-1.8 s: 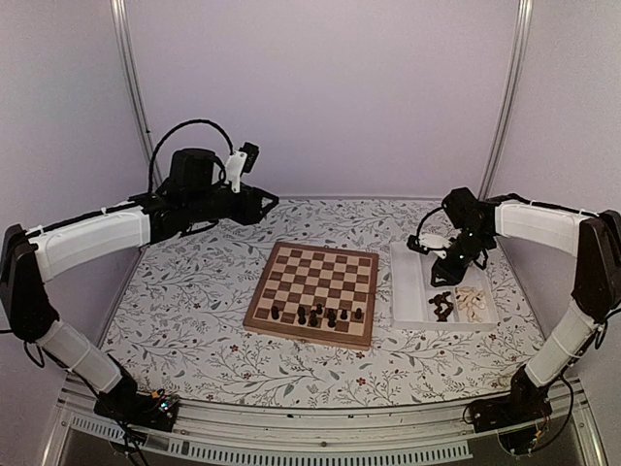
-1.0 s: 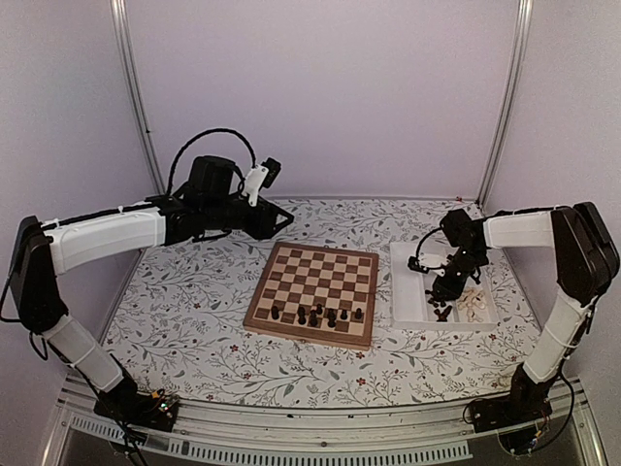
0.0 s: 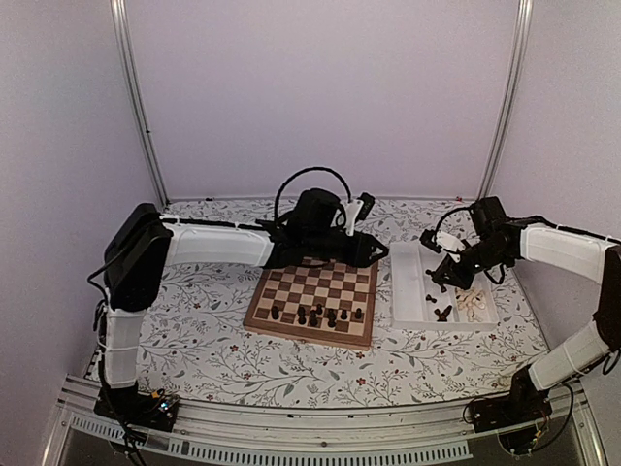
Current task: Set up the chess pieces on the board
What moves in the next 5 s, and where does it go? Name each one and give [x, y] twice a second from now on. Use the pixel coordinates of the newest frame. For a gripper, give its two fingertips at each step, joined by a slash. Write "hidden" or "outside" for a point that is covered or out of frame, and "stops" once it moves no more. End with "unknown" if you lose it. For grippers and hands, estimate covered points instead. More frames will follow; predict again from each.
dark chess piece: [431, 274] [429, 273] hidden hidden hidden hidden [303, 307] [303, 308] [303, 309] [303, 309] hidden
dark chess piece: [442, 288] [441, 288] [444, 291] [448, 294] [448, 297] [447, 300] [447, 300] [447, 300] [446, 295] [440, 275] [437, 267]
robot's left gripper: [376, 249]/[387, 252] [418, 265]/[428, 267] [427, 273]/[429, 273] [420, 276]/[422, 276] [332, 228]/[334, 229] [298, 295]/[300, 297] [301, 305]/[303, 307] [302, 306]/[306, 310] [301, 295]/[309, 303] [325, 245]/[337, 255] [426, 258]/[440, 268]
robot's right gripper: [435, 279]/[437, 274] [433, 278]/[435, 274] [432, 278]/[434, 274] [441, 285]/[444, 281] [441, 287]/[444, 283] [441, 289]/[443, 286] [441, 290]/[443, 286] [440, 290]/[443, 286] [439, 288]/[442, 285] [433, 263]/[435, 261] [428, 255]/[430, 254]

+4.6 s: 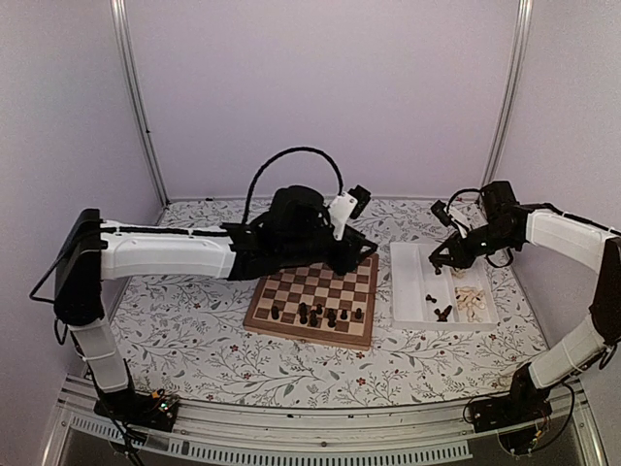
robot's left gripper: [363, 238]/[375, 248] [431, 261]/[446, 271] [437, 254]/[451, 261] [431, 259]/[445, 265] [416, 277]/[430, 283] [430, 262]/[442, 266] [426, 268]/[437, 271] [429, 269]/[439, 271] [433, 269]/[438, 270] [432, 268]/[441, 270] [430, 263]/[440, 265]

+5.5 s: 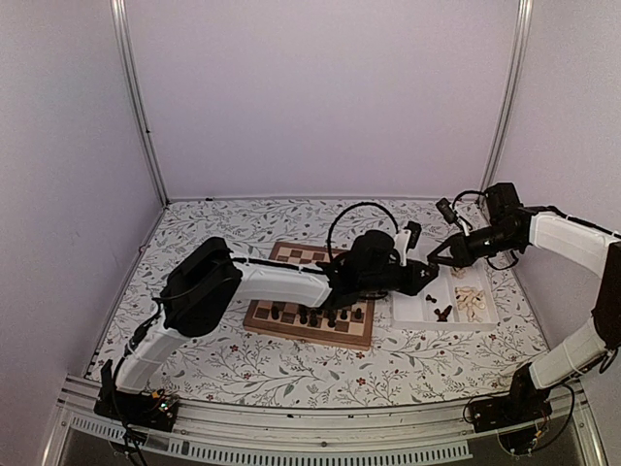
dark chess piece: [433, 267] [412, 283] [397, 288] [390, 298] [384, 300] [380, 295] [385, 272] [390, 266] [391, 265] [377, 264] [276, 265]
robot's left gripper: [432, 272]/[434, 272] [411, 289]/[413, 290] [397, 292]/[398, 293] [388, 308]/[389, 308] [387, 313]/[388, 313] [378, 314]/[382, 316] [361, 259]/[367, 272] [385, 254]/[389, 261] [388, 256]/[391, 260] [375, 257]/[376, 259] [264, 266]/[268, 267]
robot's right gripper: [432, 257]/[434, 256] [440, 266]/[446, 264] [435, 282]/[434, 264] [408, 310]/[403, 293] [390, 316]/[387, 301] [386, 307]/[384, 300] [391, 277]/[391, 271] [389, 279]/[388, 273] [389, 276]/[388, 270] [391, 287]/[390, 265] [408, 286]/[413, 266]

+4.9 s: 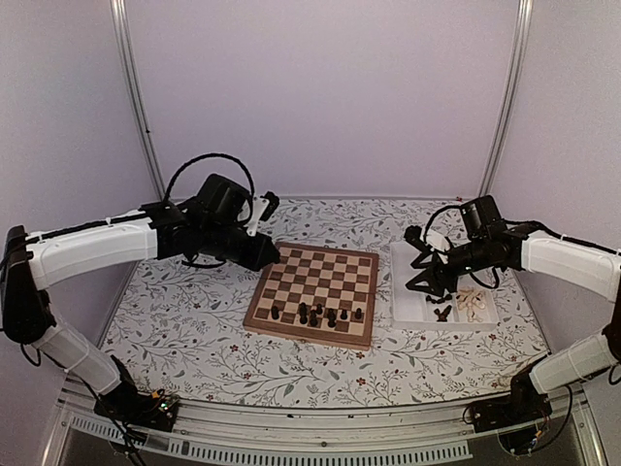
dark chess piece: [278, 260] [265, 294] [260, 309] stops
dark chess piece: [444, 298] [444, 298] [444, 298] [444, 298] [444, 298] [444, 298] [444, 298] [447, 301] [444, 297] [408, 259] [389, 260]
robot's left gripper: [273, 255]/[277, 257] [257, 299]/[261, 300] [258, 306]/[264, 308] [255, 307]/[266, 311] [254, 253]/[269, 259] [279, 223]/[292, 228] [283, 233]/[295, 239] [278, 243]/[291, 248] [285, 244]/[297, 249] [359, 248]/[370, 252] [377, 258]/[386, 261]
robot's right gripper: [408, 286]/[413, 266] [408, 285]/[415, 265] [408, 285]/[415, 266] [408, 286]/[415, 266] [435, 270]/[442, 260] [439, 296]/[444, 287] [443, 297]/[445, 286] [450, 306]/[450, 295] [449, 299]/[449, 296] [407, 266]/[407, 262] [391, 266]/[390, 262]

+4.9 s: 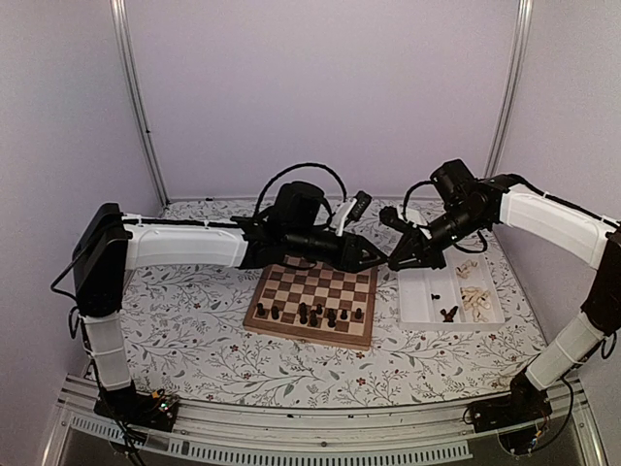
dark chess piece: [389, 260] [389, 261] [390, 263] [391, 266] [365, 282] [339, 312] [316, 316] [293, 311] [285, 310] [285, 315] [285, 316]
robot's left gripper: [376, 256]/[386, 260] [384, 260]/[390, 262] [387, 263]/[390, 264] [389, 268]/[390, 269] [363, 277]/[365, 278] [331, 312]/[334, 314] [315, 311]/[318, 313] [285, 305]/[288, 307] [281, 305]/[285, 308] [282, 312]/[287, 315] [283, 306]/[293, 313]
robot's right gripper: [391, 267]/[390, 262] [390, 264]/[390, 260] [390, 268]/[389, 264] [391, 274]/[390, 269] [421, 239]/[420, 219] [419, 254]/[419, 237] [418, 258]/[418, 240] [418, 258]/[418, 241] [417, 261]/[417, 244] stops

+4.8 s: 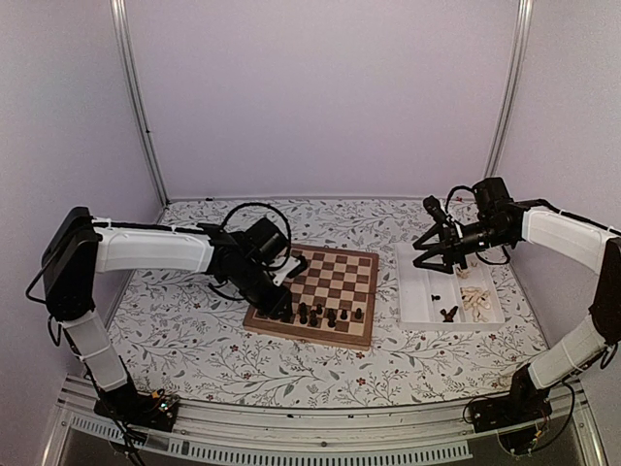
dark chess pawn: [436, 297] [436, 297] [436, 297] [435, 297] [435, 297] [425, 284] [411, 272] [396, 267] [397, 270] [393, 248] [391, 225]
robot's left gripper: [282, 310]/[290, 316] [284, 269]/[297, 277] [314, 209]/[326, 216] [331, 220]/[342, 228] [336, 224]/[347, 232] [343, 231]/[355, 237] [374, 260]/[382, 263] [389, 268]/[395, 269] [393, 272]/[395, 272] [385, 265]/[387, 266] [387, 221]/[388, 222]
robot's right gripper: [415, 263]/[415, 247] [422, 264]/[426, 249] [439, 301]/[442, 291] [438, 303]/[440, 293] [437, 302]/[438, 296] [445, 296]/[446, 293] [415, 273]/[415, 270] [398, 270]/[398, 268] [398, 273]/[398, 270] [415, 225]/[417, 214] [402, 224]/[398, 222]

